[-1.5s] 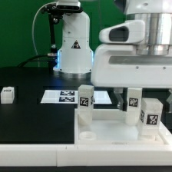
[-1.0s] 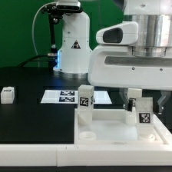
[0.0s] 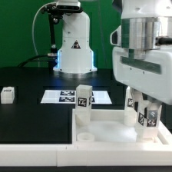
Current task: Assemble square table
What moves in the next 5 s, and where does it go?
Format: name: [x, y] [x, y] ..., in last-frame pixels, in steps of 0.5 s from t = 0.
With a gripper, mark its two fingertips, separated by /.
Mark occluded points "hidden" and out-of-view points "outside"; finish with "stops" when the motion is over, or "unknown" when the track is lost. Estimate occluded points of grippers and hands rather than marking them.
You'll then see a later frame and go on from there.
white table leg: [148, 120] [148, 120] [149, 120] [149, 121] [150, 121] [152, 121] [153, 121] stops
white square tabletop: [113, 129] [113, 129] [114, 130] [114, 130] [117, 130] [119, 130] stops
gripper: [142, 112]/[150, 117] [142, 111]/[147, 117] [134, 109]/[161, 116] [137, 110]/outside [146, 111]/[164, 113] [152, 111]/[162, 115] [158, 113]/[161, 117] [148, 112]/outside [140, 112]/outside [148, 113]/[166, 115] [150, 111]/[160, 116]

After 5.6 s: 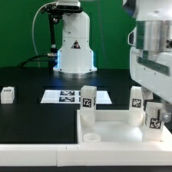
gripper: [151, 110]/[162, 118] [142, 109]/outside [142, 112]/outside [149, 112]/[165, 115] [147, 111]/[153, 115] [147, 110]/[158, 117] [143, 111]/outside [140, 113]/outside [148, 114]/[163, 116] [152, 113]/[157, 118] [148, 113]/[158, 120]

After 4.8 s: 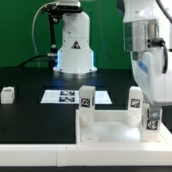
white table leg: [151, 123] [151, 123] [151, 123] [151, 123] [147, 123] [147, 122] [148, 122] stops
gripper: [151, 113]/[155, 118] [140, 112]/[166, 120] [139, 114]/outside [144, 115]/[168, 117] [139, 114]/[156, 117] [136, 115]/[153, 118] [132, 94]/[166, 98] [122, 94]/[158, 99] [89, 79]/[125, 80] [70, 80]/[103, 80] [45, 75]/[75, 74]

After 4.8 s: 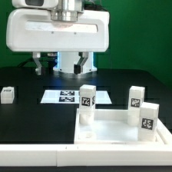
white table leg: [8, 95] [8, 95] [8, 95] [8, 95] [8, 95] [8, 95] [8, 95] [8, 95] [11, 94] [16, 85] [23, 74]
gripper: [45, 74]/[75, 73] [34, 77]/[65, 75] [21, 75]/[50, 73] [0, 79]/[28, 79] outside/[21, 79] outside/[16, 84] outside/[21, 91] outside/[21, 93] [4, 94]/[15, 94] [14, 76]/[25, 76] [12, 75]/[23, 75]

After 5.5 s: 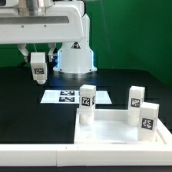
white table leg: [39, 68] [48, 68] [59, 70] [79, 85] [99, 92] [87, 97] [85, 107] [89, 116] [89, 118] stops
gripper: [33, 60]/[46, 60] [38, 60]/[52, 60] [53, 58]/[68, 59] [70, 71]/[86, 72] [93, 80]/[109, 81] [73, 85]/[89, 86] [78, 96]/[93, 97] [82, 105]/[98, 106] [82, 108]/[97, 109] [73, 108]/[106, 110] [68, 107]/[103, 107]

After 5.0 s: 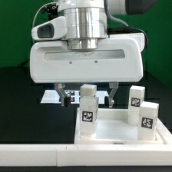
white table leg: [148, 121] [148, 121] [148, 121] [149, 121] [152, 122] stops
white table leg: [89, 117] [89, 117] [87, 116] [91, 117] [92, 120] [92, 120] [92, 120] [94, 120] [93, 121] stops
gripper: [68, 107]/[103, 107] [67, 110]/[102, 111] [77, 111]/[92, 112] [81, 110]/[90, 115] [86, 113]/[87, 118] [84, 111]/[106, 119] [80, 113]/[115, 115] [85, 113]/[107, 115] [92, 113]/[99, 118] [93, 113]/[96, 119] [81, 112]/[106, 118]

